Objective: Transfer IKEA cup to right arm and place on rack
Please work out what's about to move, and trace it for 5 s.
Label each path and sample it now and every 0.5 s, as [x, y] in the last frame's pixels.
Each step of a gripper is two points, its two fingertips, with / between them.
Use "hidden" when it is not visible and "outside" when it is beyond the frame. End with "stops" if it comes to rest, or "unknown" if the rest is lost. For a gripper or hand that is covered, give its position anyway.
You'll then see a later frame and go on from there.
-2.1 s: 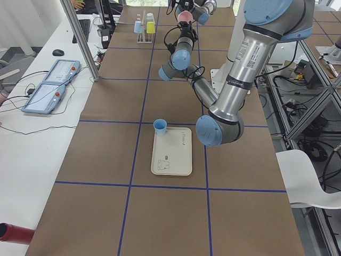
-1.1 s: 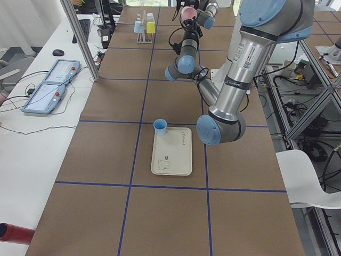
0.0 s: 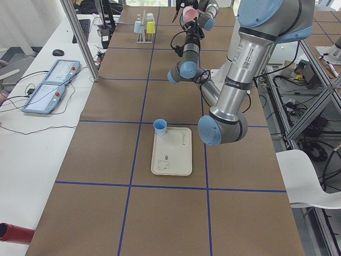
pink cup: [190, 14] [190, 15] [191, 15] [191, 15] [191, 14] [186, 15] [180, 16] [172, 17] [159, 16] [146, 16] [142, 11]
robot's left gripper: [196, 19]/[196, 18] [196, 19]/[196, 19] [197, 19]/[196, 19] [197, 19]/[196, 19] [197, 19]/[197, 19] [198, 20]/[195, 18] [196, 38]/[186, 28] [180, 60]/[173, 45] [157, 82]/[154, 66] [144, 97]/[143, 81] [135, 111]/[137, 97]
robot's right gripper: [190, 4]/[189, 22] [190, 4]/[189, 21] [189, 5]/[188, 22] [188, 5]/[187, 21] [188, 7]/[187, 20] [188, 7]/[187, 20] [184, 6]/[183, 18] [171, 11]/[169, 21] [157, 14]/[155, 19] [145, 14]/[145, 14] [141, 11]/[141, 8]

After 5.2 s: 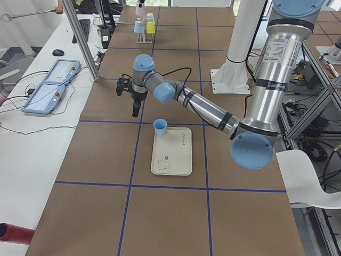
pink cup: [140, 9] [138, 9] [135, 9] [134, 11] [134, 13] [135, 15] [136, 15] [137, 15] [138, 16] [138, 17] [138, 20]
robot's left gripper: [135, 116]/[138, 103] [138, 121]/[140, 109] [139, 120]/[141, 107] [140, 120]/[142, 107] [140, 120]/[142, 108] [140, 120]/[142, 107] [140, 120]/[143, 107] [140, 120]/[143, 107] [141, 119]/[143, 107] [142, 121]/[144, 108] [143, 131]/[146, 118]
robot's right gripper: [140, 9]/[139, 6] [133, 7]/[133, 4] [132, 10]/[132, 7] [133, 12]/[133, 9] [133, 14]/[133, 11] [134, 16]/[134, 13] stops

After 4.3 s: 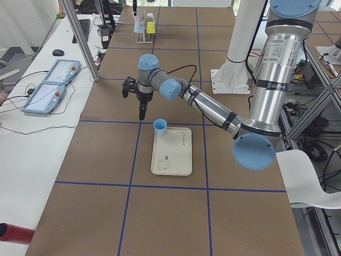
blue cup: [160, 127] [160, 127] [160, 127] [161, 125] [163, 123] [164, 121] hidden hidden hidden hidden [175, 32]
robot's left gripper: [142, 119]/[144, 107] [143, 126]/[146, 113] [148, 133]/[151, 120] [159, 135]/[161, 123] [161, 136]/[163, 128] [163, 122]/[163, 122] [160, 95]/[160, 95] [170, 72]/[170, 71] [177, 53]/[177, 52] [179, 50]/[178, 50] [178, 39]/[178, 39]
robot's right gripper: [136, 18]/[136, 15] [136, 18]/[136, 14] [134, 16]/[134, 13] [134, 15]/[134, 12] [135, 15]/[135, 12] [137, 14]/[138, 12] [145, 16]/[146, 15] [153, 22]/[154, 22] [163, 27]/[164, 31] [171, 22]/[172, 30] [177, 18]/[176, 29]

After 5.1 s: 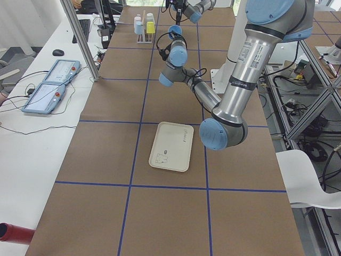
blue cup: [175, 32] [176, 27] [178, 22] [179, 17] [180, 17] [182, 17] [183, 17] [185, 17] [185, 17] [183, 17] [171, 15]
robot's left gripper: [179, 37]/[178, 37] [183, 28]/[182, 27] [185, 24]/[185, 24] [186, 20]/[185, 20] [186, 18]/[185, 18] [187, 18]/[187, 18] [190, 18]/[190, 18] [192, 19]/[191, 19] [192, 19]/[192, 19] [197, 21]/[190, 18] [200, 31]/[186, 23]
robot's right gripper: [179, 18]/[177, 29] [185, 11]/[183, 26] [188, 9]/[186, 25] [187, 8]/[185, 24] [186, 7]/[185, 23] [185, 7]/[184, 24] [185, 8]/[184, 24] [185, 8]/[184, 24] [185, 10]/[184, 23] [184, 10]/[183, 22] [182, 7]/[181, 20]

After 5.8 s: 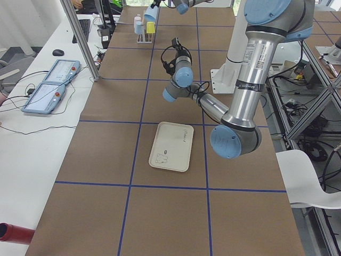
blue cup: [151, 13] [143, 8] [139, 5] [137, 4] [137, 5] [138, 7] [138, 10] [138, 12] [139, 14] [139, 16] [139, 17]
robot's left gripper: [186, 51]/[178, 39] [176, 67]/[170, 54] [159, 82]/[157, 67] [140, 99]/[141, 83] [132, 120]/[136, 104] [131, 130]/[136, 114] [132, 131]/[137, 115] [133, 131]/[137, 115] [132, 130]/[137, 114] [132, 131]/[137, 115] [128, 139]/[134, 123]
robot's right gripper: [152, 10]/[151, 15] [141, 6]/[141, 6] [141, 3]/[141, 0] [138, 4]/[139, 1] [133, 6]/[134, 3] [135, 10]/[135, 7] [136, 12]/[137, 9] [138, 14]/[138, 11] [139, 17]/[139, 14] [138, 17]/[139, 13] [138, 14]/[137, 10]

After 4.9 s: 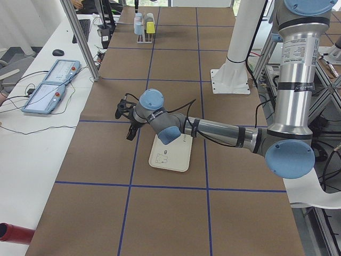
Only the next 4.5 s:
robot's left gripper: [129, 137]/[135, 121] [126, 159]/[134, 144] [138, 177]/[144, 159] [149, 183]/[152, 164] [148, 182]/[153, 163] [155, 184]/[159, 165] [155, 182]/[159, 163] [151, 179]/[156, 160] stops
robot's right gripper: [137, 15]/[137, 10] [147, 9]/[146, 5] [157, 9]/[157, 5] [158, 10]/[159, 5] [159, 10]/[159, 5] [160, 12]/[160, 7] [161, 14]/[162, 10] [163, 12]/[163, 7] [165, 11]/[166, 6] [167, 11]/[167, 6]

